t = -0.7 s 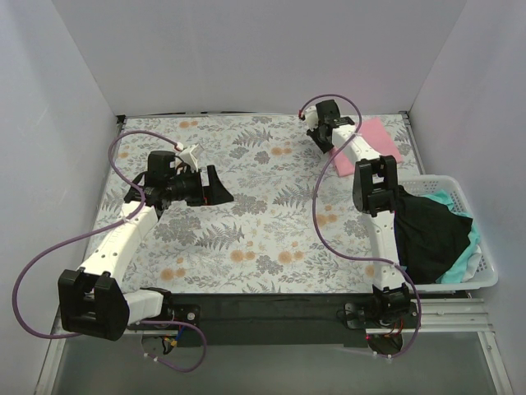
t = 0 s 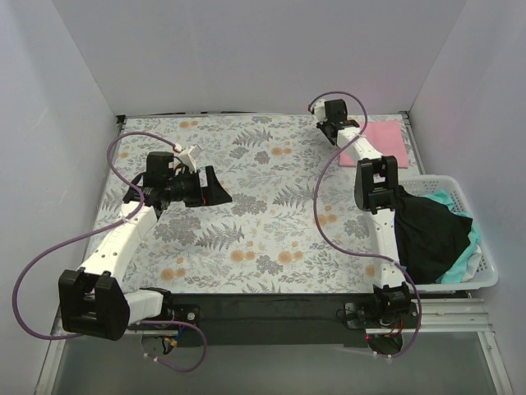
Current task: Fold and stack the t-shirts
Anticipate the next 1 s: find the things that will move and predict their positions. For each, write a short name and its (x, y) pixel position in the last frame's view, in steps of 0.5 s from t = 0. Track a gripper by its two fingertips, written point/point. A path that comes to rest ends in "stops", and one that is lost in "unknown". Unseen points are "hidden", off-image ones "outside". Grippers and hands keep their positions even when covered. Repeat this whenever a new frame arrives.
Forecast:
robot's left gripper: (213, 200)/(232, 198) (211, 178)/(231, 175) (206, 173)/(227, 172)
robot's right gripper: (337, 138)/(342, 135) (310, 125)/(328, 109) (323, 162)/(343, 145)

